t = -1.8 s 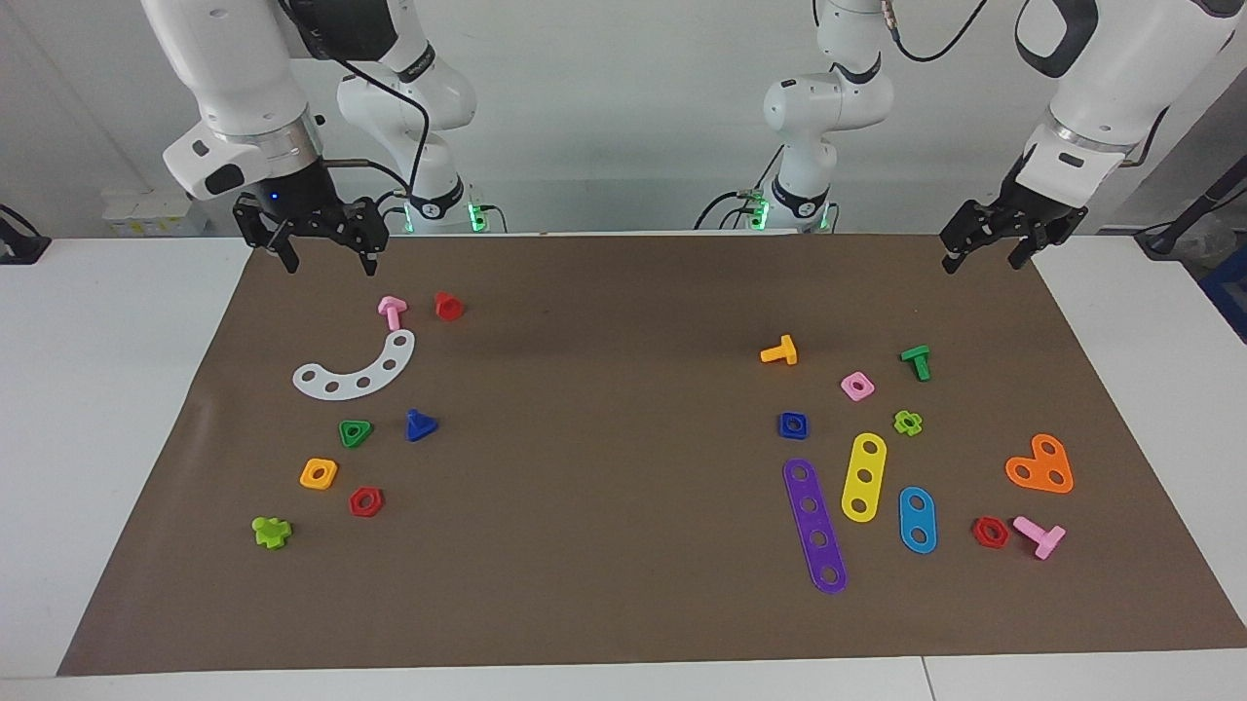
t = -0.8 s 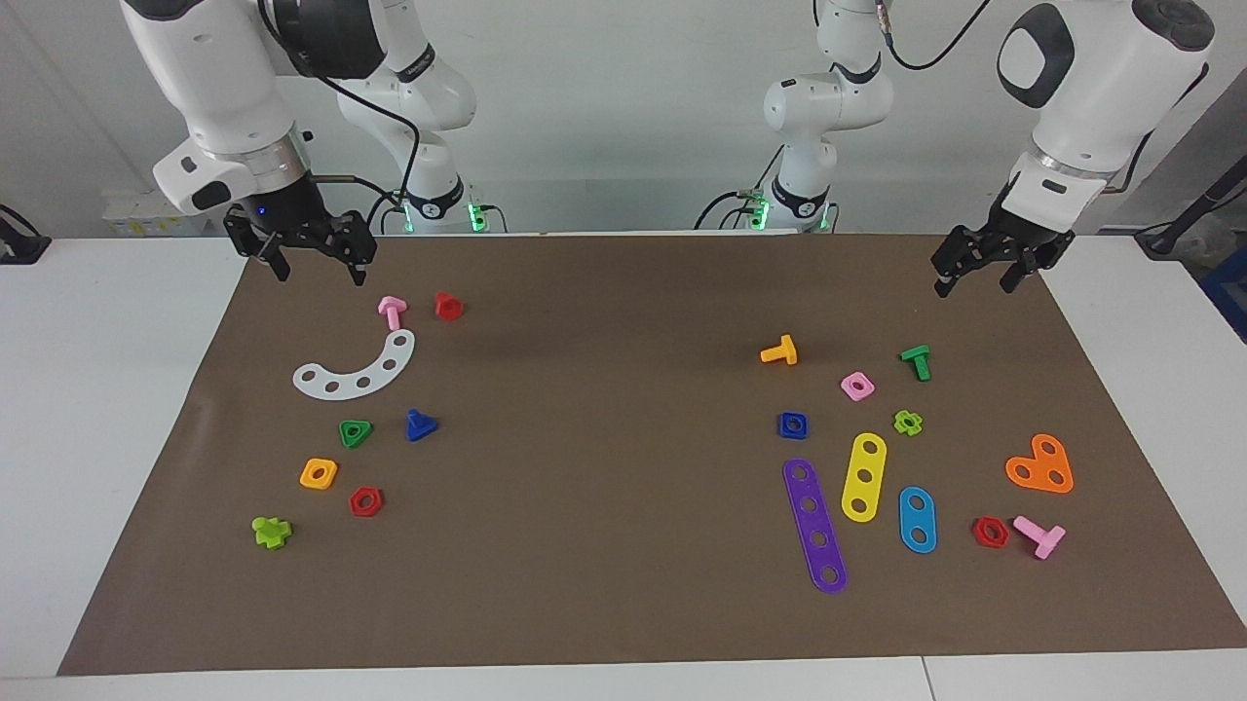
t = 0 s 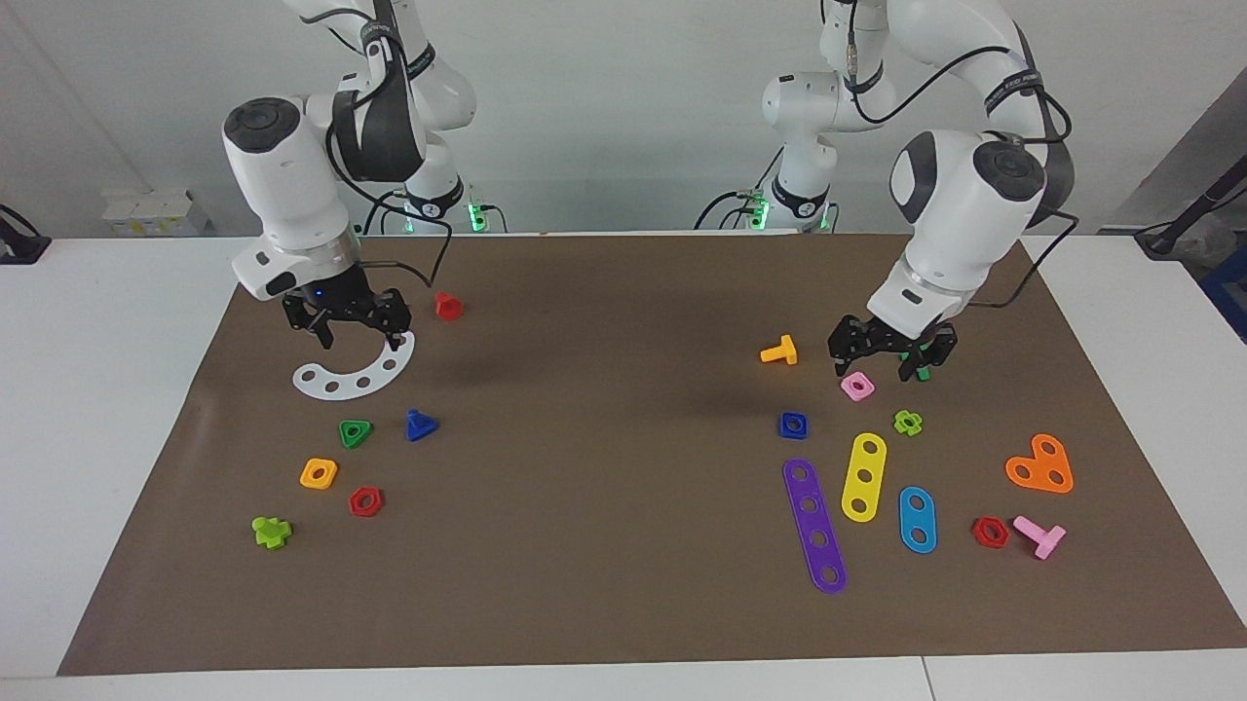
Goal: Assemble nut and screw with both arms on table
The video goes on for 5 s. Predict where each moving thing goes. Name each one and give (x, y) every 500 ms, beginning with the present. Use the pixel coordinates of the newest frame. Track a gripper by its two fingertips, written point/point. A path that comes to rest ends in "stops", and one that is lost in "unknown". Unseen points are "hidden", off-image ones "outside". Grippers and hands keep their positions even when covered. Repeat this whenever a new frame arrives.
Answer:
blue triangular-head screw: (419, 425) (419, 425) (419, 425) (425, 425) (459, 425) (532, 416) (603, 407) stops
blue square nut: (793, 425) (793, 425) (793, 425) (793, 425) (793, 425) (791, 425) (788, 425) (786, 427) (780, 428) (714, 411) (636, 394)
robot's left gripper: (845, 370)/(905, 374) (797, 384)/(852, 392) (780, 401)/(831, 413) (773, 413)/(822, 426) (767, 411)/(812, 424) (767, 412)/(807, 423) (771, 414)/(802, 423) (775, 415)/(800, 423) (770, 419)/(795, 424) (670, 400)/(697, 401) (610, 379)/(636, 380)
robot's right gripper: (330, 343)/(392, 346) (372, 395)/(429, 394) (388, 417)/(436, 415) (410, 419)/(423, 418) (468, 417)/(479, 417) (567, 396)/(578, 396) (600, 402)/(616, 404) (530, 399)/(586, 407) (384, 368)/(448, 377) (288, 312)/(357, 319) (265, 272)/(337, 278)

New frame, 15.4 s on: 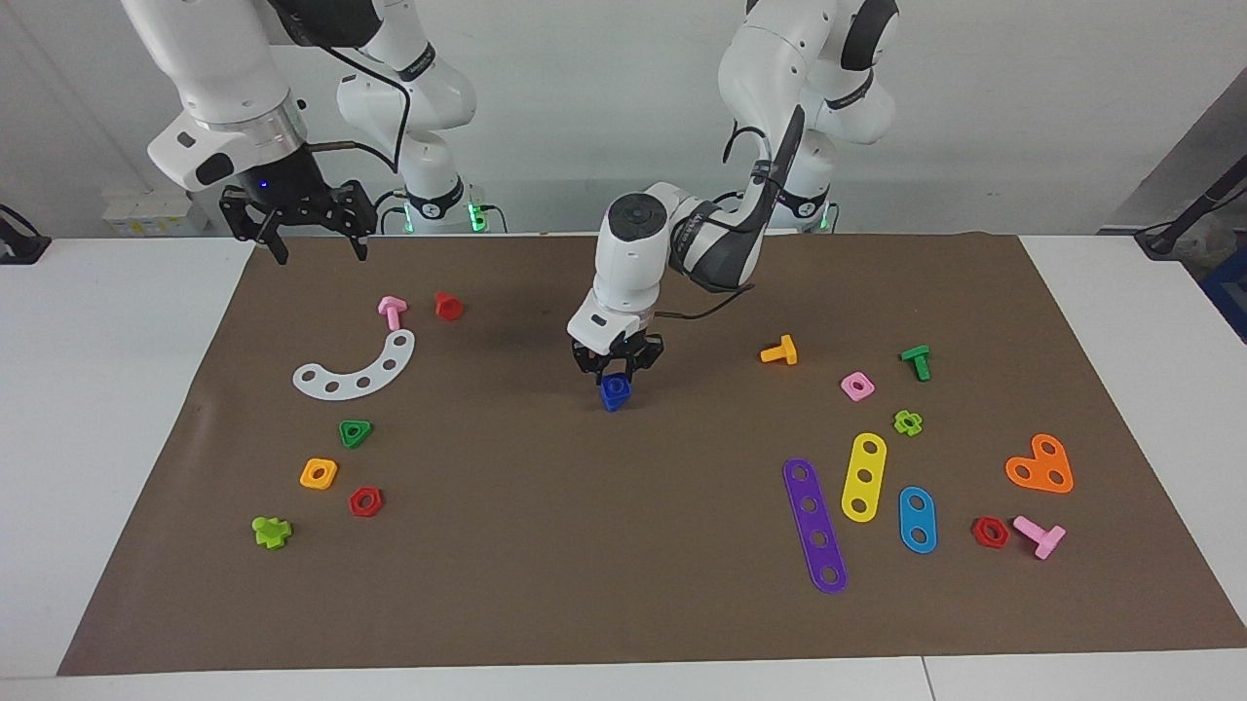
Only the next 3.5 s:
robot's left gripper: (599, 382)/(625, 380) (595, 379)/(621, 376) (598, 380)/(623, 377) (603, 385)/(627, 382) (589, 387)/(638, 381) (763, 328)/(823, 319) (902, 277)/(965, 276) (923, 281)/(990, 277)

